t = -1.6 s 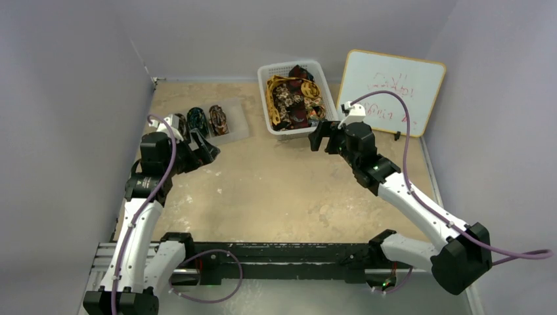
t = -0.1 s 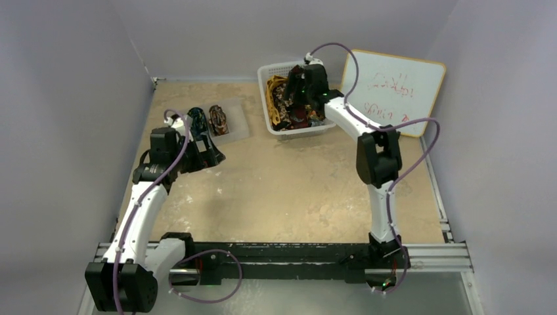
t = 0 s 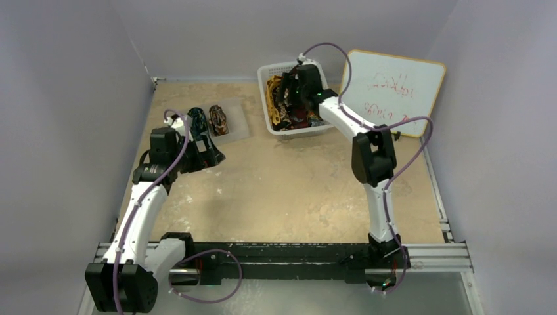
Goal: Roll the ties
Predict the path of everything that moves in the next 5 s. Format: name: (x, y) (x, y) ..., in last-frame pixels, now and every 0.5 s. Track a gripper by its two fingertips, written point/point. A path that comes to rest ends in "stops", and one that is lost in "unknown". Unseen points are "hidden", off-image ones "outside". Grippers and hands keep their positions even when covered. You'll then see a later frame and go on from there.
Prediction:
yellow patterned tie: (287, 92) (287, 92) (287, 92) (287, 92) (287, 92) (285, 93) (282, 96) (281, 105) (286, 128) (291, 150) (294, 165)
robot's right gripper: (277, 96)/(295, 98) (261, 100)/(277, 101) (265, 102)/(273, 102) (267, 101)/(271, 101) (271, 106)/(277, 107) (270, 108)/(272, 108) (270, 100)/(270, 100) (278, 94)/(278, 94) (289, 67)/(289, 67) (284, 171)/(285, 171) (298, 136)/(317, 138)

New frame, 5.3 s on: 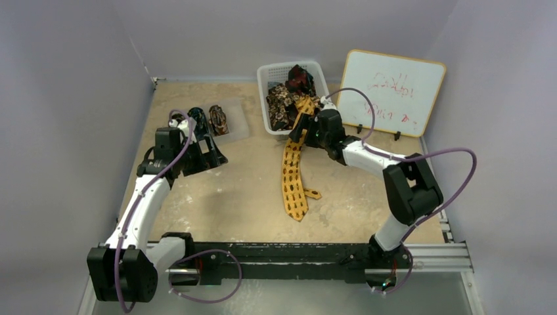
yellow patterned tie: (294, 165) (294, 165) (293, 150) (325, 116) (310, 132) (279, 164) (272, 181) (268, 182) (267, 181) (268, 181) (279, 184)
robot's left gripper: (205, 167)/(227, 160) (205, 167)/(227, 160) (205, 167)/(227, 160) (205, 167)/(227, 160) (205, 166)/(227, 159) (192, 165)/(216, 155) (202, 165)/(225, 158) (223, 174)/(242, 170) (220, 174)/(241, 171) stops
robot's right gripper: (290, 135)/(308, 138) (291, 131)/(300, 133) (295, 120)/(295, 120) (328, 68)/(329, 68) (318, 78)/(318, 78) (261, 203)/(261, 202) (269, 165)/(287, 159) (280, 166)/(299, 170) (279, 157)/(299, 160) (278, 155)/(299, 158) (279, 162)/(291, 162)

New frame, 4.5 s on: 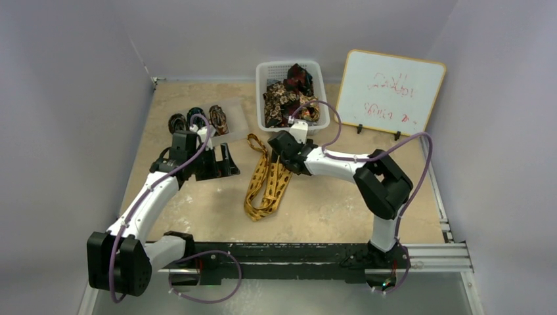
yellow patterned tie: (267, 181) (278, 184) (289, 187) (298, 190) (298, 190) (298, 190) (299, 188) (302, 195) (303, 203) stops
robot's left gripper: (218, 175)/(239, 171) (217, 175)/(238, 171) (217, 175)/(238, 171) (215, 173)/(237, 170) (207, 170)/(230, 166) (206, 171)/(229, 167) (201, 172)/(225, 165) (178, 176)/(194, 156) (177, 178)/(190, 156) (219, 182)/(234, 170) (238, 216)/(256, 205)
robot's right gripper: (279, 155)/(299, 158) (277, 162)/(291, 162) (326, 171)/(330, 172) (314, 145)/(332, 150) (255, 157)/(272, 153) (255, 159)/(270, 153) (258, 156)/(259, 156) (240, 185)/(240, 185) (224, 224)/(236, 209) (301, 191)/(324, 198) (323, 179)/(339, 188)

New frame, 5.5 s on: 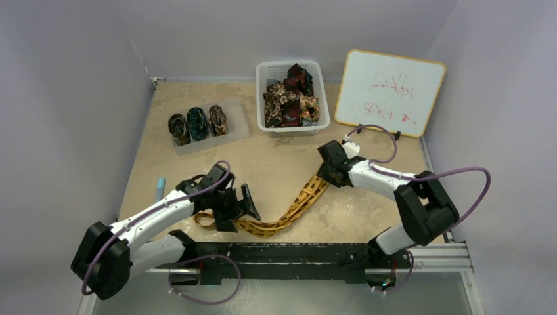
yellow patterned tie: (298, 205) (294, 203) (298, 200) (322, 191) (326, 189) (324, 190) (324, 190) (324, 190) (321, 191) (318, 193) (316, 195)
robot's left gripper: (238, 230)/(260, 218) (239, 231)/(259, 219) (249, 217)/(252, 215) (277, 181)/(279, 181) (249, 209)/(268, 206) (227, 188)/(246, 176) (244, 170)/(265, 165) (254, 172)/(276, 172) (259, 171)/(261, 171) (234, 184)/(235, 183) (226, 217)/(233, 209)
robot's right gripper: (322, 175)/(331, 180) (325, 174)/(326, 175) (329, 176)/(329, 176) (357, 168)/(362, 176) (320, 155)/(336, 161) (269, 203)/(280, 189) (266, 207)/(279, 192) (292, 179)/(312, 173) (299, 173)/(318, 174) stops

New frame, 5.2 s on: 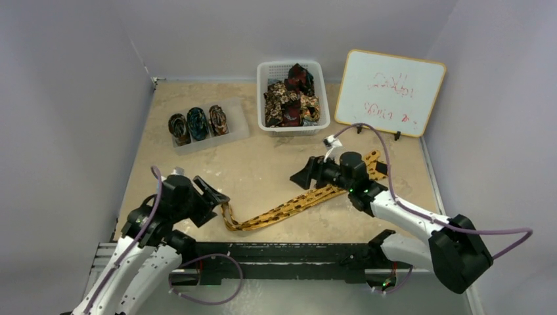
yellow patterned tie: (316, 195) (316, 195) (316, 195) (316, 195) (316, 195) (316, 195) (316, 195) (326, 190) (340, 183) (320, 186) (317, 190)
robot's left gripper: (217, 212)/(228, 198) (206, 207)/(222, 193) (204, 210)/(222, 195) (207, 211)/(226, 196) (206, 210)/(226, 196) (206, 211)/(226, 196) (206, 210)/(226, 196) (206, 209)/(226, 194) (212, 200)/(234, 186) (182, 178)/(194, 157) (182, 175)/(194, 155)
robot's right gripper: (290, 178)/(303, 174) (247, 232)/(251, 211) (232, 231)/(235, 217) (234, 226)/(238, 211) (229, 237)/(234, 221) (228, 228)/(234, 211) (231, 238)/(238, 215) (241, 216)/(241, 215) (281, 171)/(281, 171) (237, 192)/(237, 192) (225, 211)/(238, 196)

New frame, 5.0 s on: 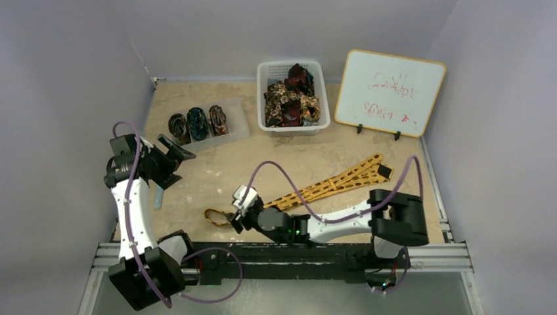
yellow patterned tie: (317, 190) (317, 190) (317, 189) (320, 185) (335, 177) (335, 177) (335, 177) (336, 177) (332, 178) (319, 182) (318, 183)
robot's left gripper: (182, 175)/(194, 155) (198, 177)/(207, 159) (201, 178)/(210, 161) (202, 178)/(210, 161) (205, 181)/(212, 164) (208, 183)/(214, 166) (209, 182)/(215, 165) (210, 182)/(215, 165) (205, 184)/(213, 167) (189, 182)/(200, 162) (196, 183)/(205, 163)
robot's right gripper: (225, 212)/(237, 196) (266, 197)/(284, 193) (253, 226)/(262, 218) (251, 204)/(261, 200) (267, 186)/(280, 183) (234, 174)/(248, 165) (232, 187)/(244, 171) (235, 187)/(237, 183) (249, 169)/(249, 169) (215, 201)/(229, 192) (247, 179)/(265, 174)

